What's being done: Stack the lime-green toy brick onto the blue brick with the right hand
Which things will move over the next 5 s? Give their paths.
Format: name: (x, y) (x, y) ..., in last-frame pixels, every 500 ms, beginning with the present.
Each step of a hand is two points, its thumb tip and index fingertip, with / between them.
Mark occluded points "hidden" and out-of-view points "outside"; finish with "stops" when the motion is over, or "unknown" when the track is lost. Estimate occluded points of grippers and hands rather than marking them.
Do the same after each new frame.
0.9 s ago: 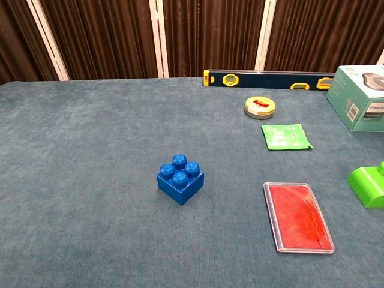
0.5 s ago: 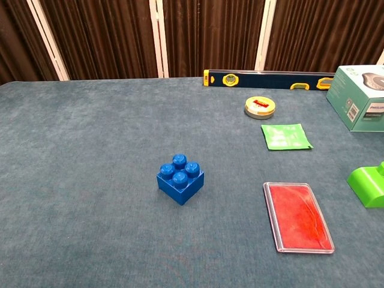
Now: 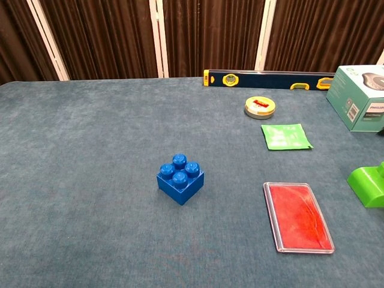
lime-green toy brick: (373, 185) (376, 188) (371, 176) (321, 151) (226, 147) (173, 158) (173, 162) (176, 167) (179, 170) stops
white five-fingered robot hand: outside outside (380, 188)/(343, 154) (336, 169)/(292, 139) (246, 159)/(194, 142) (193, 167)/(144, 156) (191, 171)/(147, 160) (194, 176)/(151, 166) (196, 180)/(154, 170) (203, 164)/(121, 143) (280, 85)/(193, 34)

